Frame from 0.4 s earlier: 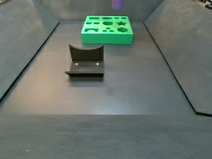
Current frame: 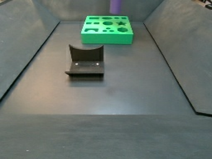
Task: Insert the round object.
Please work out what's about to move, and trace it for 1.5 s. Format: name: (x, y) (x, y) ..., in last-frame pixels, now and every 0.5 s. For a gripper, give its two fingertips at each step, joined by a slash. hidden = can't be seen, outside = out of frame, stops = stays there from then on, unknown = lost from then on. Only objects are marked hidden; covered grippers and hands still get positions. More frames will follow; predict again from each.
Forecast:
purple cylinder: (116, 3) (109, 12) (110, 15) (111, 19)
robot gripper: outside (103, 9)/(115, 9) (104, 13)/(116, 13) (106, 17)/(117, 17)

